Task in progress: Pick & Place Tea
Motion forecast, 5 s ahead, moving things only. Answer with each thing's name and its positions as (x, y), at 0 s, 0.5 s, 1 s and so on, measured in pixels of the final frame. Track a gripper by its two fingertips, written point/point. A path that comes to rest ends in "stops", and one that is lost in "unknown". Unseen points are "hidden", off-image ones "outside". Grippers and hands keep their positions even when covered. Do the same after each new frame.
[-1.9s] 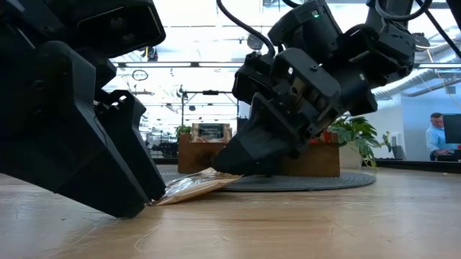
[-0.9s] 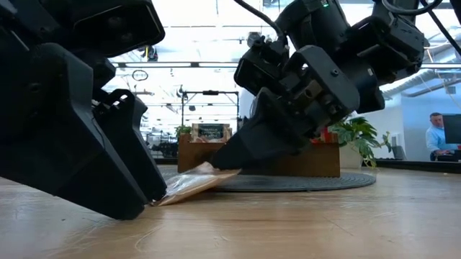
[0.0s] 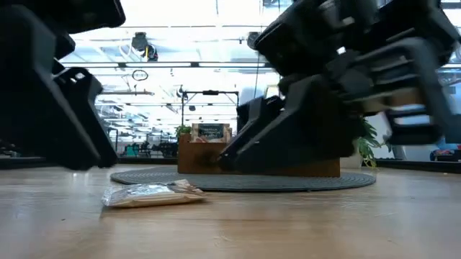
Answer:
beige vanilla cinnamon apple tea packet: (153, 195) (141, 194) (128, 193) (129, 192) (134, 183) (137, 166) (130, 145) (177, 125) (199, 119) (206, 127) (214, 125)
left gripper: (88, 166)/(109, 163) (98, 167)/(107, 166) (108, 168)/(104, 168) (108, 172)/(89, 179) (125, 174)/(105, 179) (137, 155)/(132, 156) (126, 119)/(128, 114) (170, 107)/(170, 101) (191, 103)/(191, 97) (192, 86)/(189, 82) (153, 49)/(144, 48)
right gripper: (236, 165)/(220, 162) (196, 181)/(186, 176) (156, 196)/(152, 189) (158, 196)/(154, 189) (165, 197)/(162, 190) (182, 170)/(179, 164) (218, 32)/(216, 29) (237, 50)/(240, 62) (241, 69)/(249, 87) (239, 88)/(247, 97) (240, 94)/(242, 92)

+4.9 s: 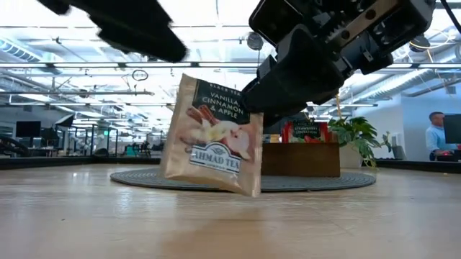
beige vanilla cinnamon apple tea packet: (215, 135) (210, 86) (212, 106) (211, 122) (211, 138) (211, 145) (211, 145) (211, 145) (211, 145) hidden hidden
red strawberry tea packet: hidden hidden hidden hidden hidden hidden hidden hidden hidden (362, 196) (349, 190)
left gripper: (180, 57)/(171, 55) (45, 17)/(35, 23) (24, 4)/(16, 10) (42, 15)/(34, 21) (59, 25)/(52, 32) (120, 29)/(109, 33) (239, 17)/(228, 36) (289, 35)/(278, 64) (283, 76)/(269, 104) (274, 153)/(256, 169) (283, 163)/(262, 183)
right gripper: (244, 100)/(246, 98) (225, 70)/(223, 67) (223, 91)/(221, 89) (229, 89)/(227, 87) (236, 87)/(234, 85) (318, 55)/(315, 53) outside outside outside (364, 189)/(359, 183) (388, 125)/(384, 117)

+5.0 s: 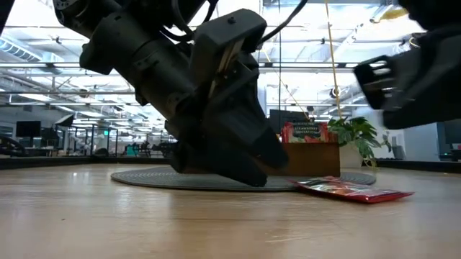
red strawberry tea packet: (349, 190) (340, 190) (331, 191) (329, 190) (314, 190) (285, 186) (285, 187) (295, 176) (309, 122) (313, 89) (313, 92)
left gripper: (283, 163)/(262, 183) (280, 168)/(256, 183) (277, 173)/(250, 184) (283, 174)/(255, 184) (288, 173)/(259, 184) (284, 173)/(259, 186) (274, 175)/(262, 183) (276, 154)/(271, 157) (292, 93)/(289, 94) (301, 61)/(298, 62) (301, 60)/(301, 61)
right gripper: (388, 125)/(384, 117) (387, 156)/(382, 149) (386, 187)/(381, 180) (373, 180)/(368, 174) (348, 182)/(343, 175) (324, 194)/(319, 186) (320, 196)/(315, 188) (383, 127)/(377, 119) (388, 66)/(383, 76) (352, 59)/(353, 76) (341, 68)/(344, 75)

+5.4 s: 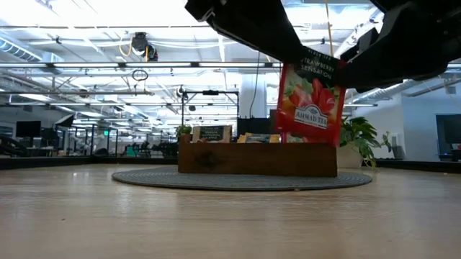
red strawberry tea packet: (313, 96) (305, 109) (305, 99) (304, 125) (305, 132) (304, 136) (304, 136) (305, 136) (308, 137) stops
round grey placemat: (242, 178) (242, 178) (242, 178) (242, 178) (242, 178) (242, 178) (242, 178) (244, 178) (248, 178) (251, 178) (253, 178)
left gripper: (301, 59)/(304, 60) (245, 6)/(240, 7) (177, 12)/(173, 14) (168, 13)/(164, 16) (164, 32)/(159, 35) (151, 87)/(147, 87) (152, 135)/(149, 135) (160, 148)/(157, 148) (167, 148)/(164, 147) (174, 147)/(171, 147) (161, 105)/(158, 106)
right gripper: (337, 77)/(339, 76) (326, 93)/(327, 89) (319, 85)/(319, 82) (315, 112)/(315, 109) (320, 119)/(319, 116) (321, 108)/(319, 105) (328, 116)/(325, 113) (334, 129)/(330, 126) (337, 132)/(333, 128) (340, 134)/(336, 130) (357, 103)/(353, 99)

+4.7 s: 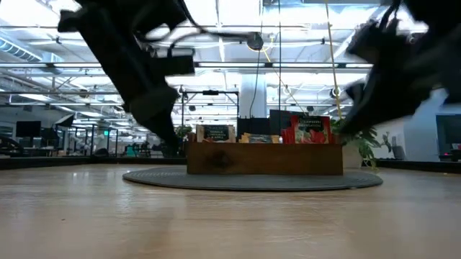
left gripper: (176, 147)/(174, 147) (151, 77)/(148, 79) (121, 25)/(117, 29) (94, 44)/(91, 48) (97, 61)/(94, 66) (98, 68)/(95, 73) stops
right gripper: (341, 135)/(337, 131) (367, 82)/(364, 78) (387, 40)/(384, 36) (384, 44)/(381, 41) (375, 54)/(372, 51) (371, 54)/(368, 50) stops

